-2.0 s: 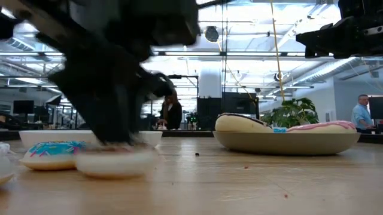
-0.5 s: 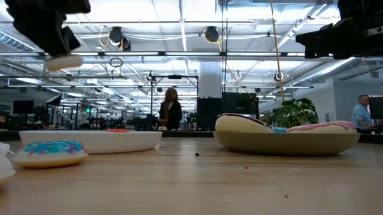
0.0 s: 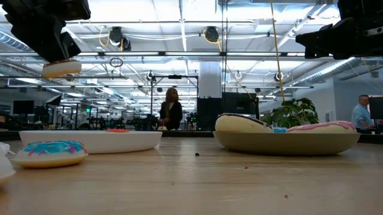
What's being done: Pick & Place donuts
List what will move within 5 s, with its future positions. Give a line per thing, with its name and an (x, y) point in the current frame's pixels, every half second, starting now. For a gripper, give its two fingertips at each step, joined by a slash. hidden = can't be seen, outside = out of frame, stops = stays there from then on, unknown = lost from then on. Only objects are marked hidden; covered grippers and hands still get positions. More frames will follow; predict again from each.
chocolate sprinkled donut: (62, 69) (62, 69) (60, 72) (67, 100) (72, 123) (72, 133) (72, 136) stops
robot's left gripper: (71, 72)/(71, 71) (72, 72)/(71, 71) (69, 75)/(68, 75) (69, 102)/(69, 102) (77, 130)/(76, 129) (77, 139)/(77, 139) (79, 140)/(74, 139) (94, 109)/(89, 107) (136, 40)/(131, 30) (136, 49)/(135, 47) (129, 46)/(128, 46)

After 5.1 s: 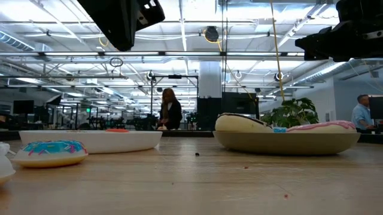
white frosted donut: (1, 166) (1, 166) (1, 166) (1, 166) (1, 166) (1, 166) (1, 165) (1, 166) (5, 155) (18, 120) (73, 70)
robot's left gripper: (130, 48)/(127, 46) (157, 81)/(142, 76) (142, 82)/(101, 74) (93, 69)/(16, 40) (70, 96)/outside (61, 116)/outside (45, 122)/outside (34, 159)/outside outside outside (87, 65)/(84, 64)

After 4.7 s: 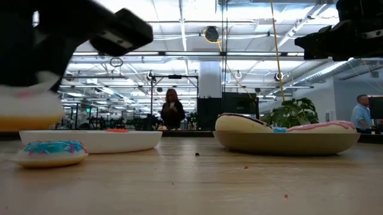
white frosted donut: (23, 106) (106, 47) (125, 83) (135, 117) (132, 135) (130, 134) stops
robot's left gripper: (23, 115)/(17, 115) (114, 55)/(113, 55) (133, 70)/(132, 70) (131, 130)/(130, 130) (134, 139)/(124, 140) (138, 106)/(124, 106) (143, 99)/(136, 98) (127, 124)/(127, 124) (129, 134)/(129, 134) (123, 146)/(123, 147) (141, 115)/(139, 115)

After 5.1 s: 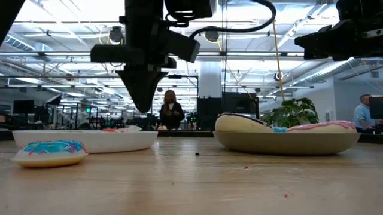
white frosted donut: (128, 135) (127, 136) (128, 137) (121, 138) (121, 137) (124, 136) stops
white plate: (85, 142) (85, 142) (85, 142) (77, 141) (77, 141) (80, 141) stops
robot's left gripper: (143, 115)/(141, 116) (125, 131)/(124, 132) (131, 133)/(131, 133) (121, 145)/(121, 145) (131, 123)/(127, 125) (101, 96)/(100, 97) (105, 11)/(105, 11) (110, 27)/(109, 26) (99, 25)/(99, 25) (92, 43)/(92, 43) (95, 56)/(95, 55)

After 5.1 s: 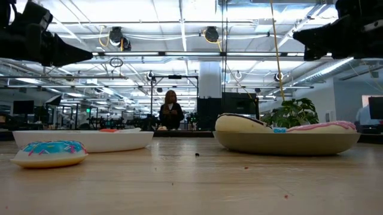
blue sprinkled donut: (50, 154) (50, 154) (50, 154) (50, 154) (50, 154) (50, 154) (53, 153) (52, 155) (49, 157) (43, 157) (40, 153)
robot's left gripper: (95, 56)/(95, 55) (95, 54)/(95, 54) (95, 48)/(95, 48) (95, 50)/(95, 50) (95, 53)/(95, 53) (95, 56)/(95, 56) stops
robot's right gripper: (300, 41)/(300, 41) (240, 0)/(240, 0) outside (73, 72)/(73, 72) (50, 92)/(68, 97) (33, 81)/(54, 87) (28, 133)/(49, 129) (36, 142)/(55, 137) (36, 153)/(54, 148) (21, 169)/(41, 162) (33, 165)/(34, 165)

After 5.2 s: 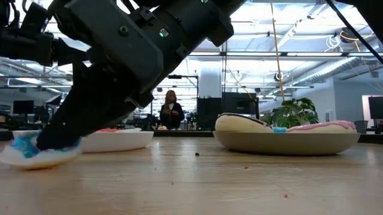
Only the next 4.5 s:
blue sprinkled donut: (40, 151) (80, 66) (90, 121) (98, 137) hidden hidden hidden hidden hidden hidden
robot's left gripper: (95, 57)/(95, 57) (95, 57)/(95, 57) (95, 56)/(95, 56) (95, 56)/(95, 56) (95, 56)/(95, 56) (95, 56)/(95, 56) (95, 59)/(95, 59) (95, 53)/(95, 53) (95, 48)/(95, 48) (95, 56)/(95, 56)
robot's right gripper: (33, 151)/(35, 151) (76, 67)/(77, 67) (88, 121)/(89, 121) (93, 138)/(94, 138) (89, 141)/(99, 143) (92, 115)/(103, 119) (139, 54)/(140, 56) (198, 40)/(198, 40) (256, 41)/(256, 41) (287, 47)/(287, 47)

